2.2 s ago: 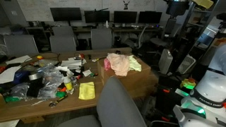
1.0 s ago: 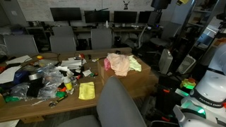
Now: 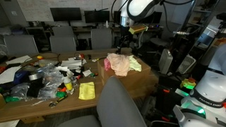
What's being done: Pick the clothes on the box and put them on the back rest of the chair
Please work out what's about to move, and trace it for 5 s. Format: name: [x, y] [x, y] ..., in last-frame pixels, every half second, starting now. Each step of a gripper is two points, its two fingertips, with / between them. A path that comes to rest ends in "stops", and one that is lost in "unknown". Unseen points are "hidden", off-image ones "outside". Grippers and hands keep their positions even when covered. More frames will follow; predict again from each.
peach cloth: [119, 64] [119, 64] [119, 64] [119, 64] [119, 64] [118, 64] [119, 63] [122, 58] [124, 53] [123, 53] [125, 65]
gripper: [127, 47]/[120, 51] [126, 54]/[118, 57] [128, 58]/[119, 59] [127, 60]/[118, 60] [129, 63]/[120, 64] [127, 65]/[123, 65] [124, 61]/[124, 61] [125, 48]/[124, 48] [127, 35]/[126, 36] [129, 30]/[128, 31] [129, 44]/[129, 45]

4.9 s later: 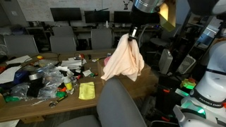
peach cloth: [125, 60] [125, 78] [125, 90] [124, 98] [123, 101] [123, 99] [122, 99] [121, 101] [120, 103] stops
gripper: [129, 38]/[129, 39] [130, 56]/[130, 57] [129, 68]/[129, 69] [126, 78]/[126, 79] [123, 81]/[124, 82] [122, 78]/[122, 79] [123, 76]/[123, 79] [124, 71]/[123, 82] [125, 58]/[121, 69] [130, 39]/[123, 46] [132, 37]/[123, 40]

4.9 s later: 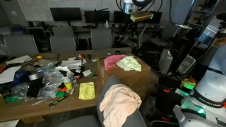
light green cloth: [132, 64] [132, 64] [132, 64] [132, 64] [132, 64] [132, 64] [132, 64] [132, 64] [132, 62] [131, 59] [131, 57]
gripper: [132, 37]/[123, 40] [134, 43]/[125, 44] [136, 49]/[127, 48] [135, 55]/[127, 54] [136, 58]/[127, 58] [137, 57]/[128, 56] [135, 58]/[127, 57] [134, 59]/[128, 58] [132, 60]/[130, 60] [131, 59]/[131, 59] [133, 49]/[132, 49]

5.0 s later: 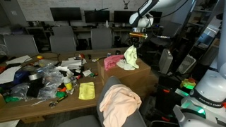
light green cloth: [131, 57] [131, 54] [131, 51] [131, 52] [130, 61] [129, 70] [127, 78] [126, 84] [126, 90] [128, 95] [128, 97]
gripper: [133, 49]/[132, 49] [136, 38]/[135, 38] [136, 34]/[135, 34] [133, 41]/[133, 41] [132, 49]/[132, 49] [129, 59]/[129, 60] [128, 70]/[128, 71] [126, 77]/[126, 78] [126, 84]/[126, 85] [128, 90]/[128, 91] [129, 95]/[129, 96]

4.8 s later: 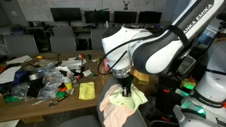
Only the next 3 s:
gripper: [129, 94]/[129, 95] [125, 95]/[125, 96] [123, 91]/[121, 96] [123, 86]/[119, 98] [121, 72]/[116, 84] [132, 52]/[123, 59] [148, 52]/[138, 55]

